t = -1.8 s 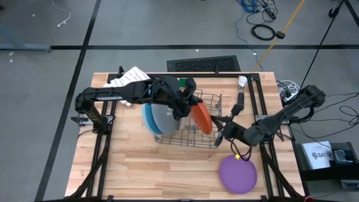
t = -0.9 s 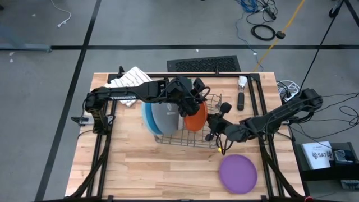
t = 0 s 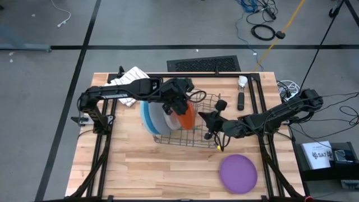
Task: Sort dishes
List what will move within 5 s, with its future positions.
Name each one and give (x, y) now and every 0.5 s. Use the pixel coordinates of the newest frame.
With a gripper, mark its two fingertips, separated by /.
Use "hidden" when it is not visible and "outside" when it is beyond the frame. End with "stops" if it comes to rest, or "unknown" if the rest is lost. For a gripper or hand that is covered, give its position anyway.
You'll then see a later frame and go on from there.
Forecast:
robot's left gripper: (190, 98)/(190, 98) (196, 99)/(196, 99) (195, 96)/(195, 96) (194, 93)/(194, 93) (194, 95)/(194, 95) (194, 98)/(194, 98) (194, 96)/(193, 97) (193, 94)/(193, 95) (192, 90)/(189, 97) (184, 82)/(181, 90) (188, 91)/(186, 100)

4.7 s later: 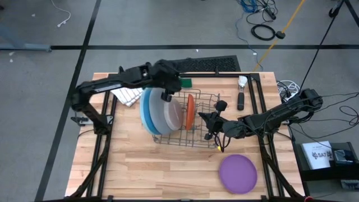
orange plate: (190, 112) (186, 112) (183, 113) stops
purple plate: (238, 174) (238, 174) (238, 174) (238, 174) (238, 174) (238, 174) (238, 174) (238, 174) (238, 174) (237, 175) (230, 176)
robot's left gripper: (183, 77)/(181, 85) (191, 95)/(190, 104) (187, 102)/(188, 110) (183, 98)/(185, 107) (199, 143)/(194, 151) (212, 169)/(207, 175) (212, 168)/(208, 175) (205, 161)/(202, 169) (204, 160)/(201, 168) (204, 160)/(201, 168) (201, 151)/(200, 160)
robot's right gripper: (199, 113)/(199, 113) (199, 114)/(199, 114) (206, 113)/(206, 113) (208, 112)/(208, 112) (221, 118)/(221, 118) (223, 124)/(223, 124) (227, 156)/(227, 155) (238, 160)/(238, 155) (238, 156)/(239, 151) (233, 157)/(233, 154) (228, 159)/(228, 159)

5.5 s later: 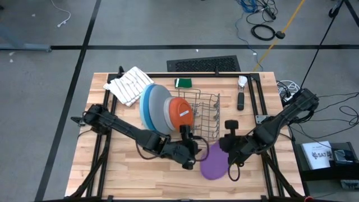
purple plate: (216, 160) (206, 133) (200, 115) (198, 114) (197, 115) (195, 115) (193, 114) (198, 114) (199, 118) stops
robot's left gripper: (202, 140)/(202, 150) (191, 117)/(193, 128) (189, 107)/(193, 118) (188, 103)/(188, 103) (196, 107)/(196, 108) (195, 100)/(195, 100) (192, 100)/(192, 101) (198, 99)/(198, 99) (202, 101)/(201, 102) (197, 101)/(197, 102) (198, 102)/(198, 102)
robot's right gripper: (219, 143)/(219, 143) (215, 119)/(215, 119) (218, 105)/(218, 105) (216, 114)/(217, 112) (210, 153)/(209, 143) (205, 130)/(207, 122) (204, 117)/(204, 117) (205, 108)/(205, 108) (203, 113)/(203, 113) stops

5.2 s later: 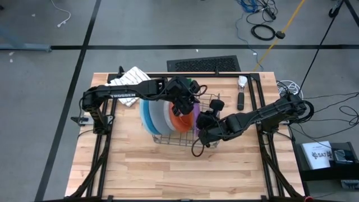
purple plate: (197, 120) (198, 120) (196, 123) (194, 119) (191, 115) stops
robot's left gripper: (199, 102)/(199, 102) (202, 104)/(202, 104) (199, 109)/(199, 109) (198, 102)/(198, 102) (193, 98)/(193, 98) (193, 98)/(193, 98) (193, 99)/(193, 99) (193, 100)/(193, 100) (195, 101)/(195, 102) (193, 98)/(192, 99) (194, 96)/(191, 99)
robot's right gripper: (200, 112)/(200, 112) (202, 112)/(202, 112) (207, 113)/(207, 113) stops

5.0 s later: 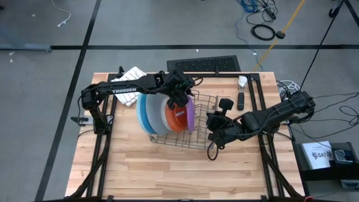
robot's left gripper: (194, 96)/(191, 99) (196, 100)/(193, 103) (197, 101)/(193, 104) (195, 96)/(192, 99) (191, 101)/(187, 104) (187, 98)/(183, 101) (186, 99)/(180, 106) (180, 97)/(173, 104) (179, 87)/(177, 96) (144, 101)/(145, 105) (136, 114)/(136, 114)
robot's right gripper: (207, 113)/(207, 113) (207, 113)/(207, 113) (207, 113)/(207, 113) (207, 113)/(207, 113) (207, 113)/(207, 113) (207, 113)/(207, 113) (207, 113)/(207, 113) (207, 113)/(207, 113) (206, 114)/(206, 114) (216, 123)/(216, 123) (234, 128)/(234, 128)

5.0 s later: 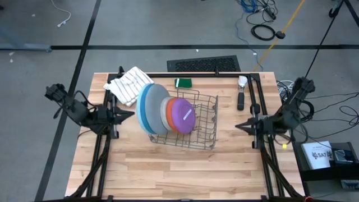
robot's left gripper: (136, 114)/(136, 114) (134, 118)/(134, 118) (136, 123)/(136, 124) (137, 125)/(137, 125) (138, 128)/(138, 128) (138, 127)/(138, 127) stops
robot's right gripper: (234, 128)/(234, 128) (236, 124)/(236, 124) (233, 129)/(233, 129) (233, 134)/(233, 134) (234, 140)/(234, 140) (230, 135)/(230, 135) (228, 129)/(228, 129) stops

